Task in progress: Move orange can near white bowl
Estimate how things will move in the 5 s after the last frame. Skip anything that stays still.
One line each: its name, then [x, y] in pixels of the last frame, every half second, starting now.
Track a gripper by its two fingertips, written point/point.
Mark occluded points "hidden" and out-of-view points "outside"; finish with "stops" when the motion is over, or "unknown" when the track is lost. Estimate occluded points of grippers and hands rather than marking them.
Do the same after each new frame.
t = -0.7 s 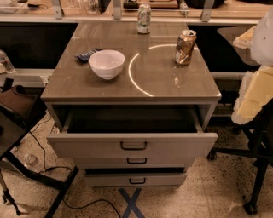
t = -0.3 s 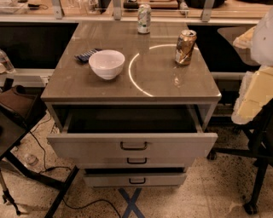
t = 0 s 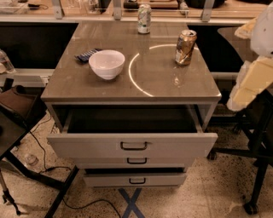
orange can: [186, 48] [186, 48] [186, 48] [186, 48] [186, 48] [186, 48] [186, 48] [186, 48] [185, 47] [183, 47] [176, 52]
white robot gripper with yellow fingers: [232, 107]/[237, 33] [226, 78]/[250, 12] [219, 65]/[251, 7] [212, 59]/[247, 9] [205, 53]/[243, 11] [190, 51]/[225, 20] [180, 50]/[211, 28] [176, 47]/[196, 34] [177, 45]/[187, 36] [176, 45]/[183, 37] [169, 50]/[177, 41]

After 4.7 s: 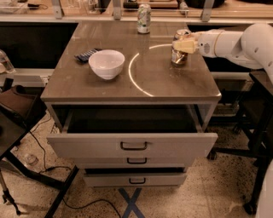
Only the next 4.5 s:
orange can: [181, 47] [174, 54] [166, 61] [160, 67] [157, 69] [155, 69] [151, 69] [148, 69] [147, 69] [146, 68]
white robot gripper with yellow fingers: [174, 45]/[181, 37] [167, 53]/[174, 43] [159, 61]/[167, 49] [152, 68]/[161, 55] [150, 69]/[159, 57] [147, 70]/[156, 57] [144, 71]/[152, 58] [141, 72]/[150, 58] [139, 72]/[148, 58] [138, 74]/[148, 58]

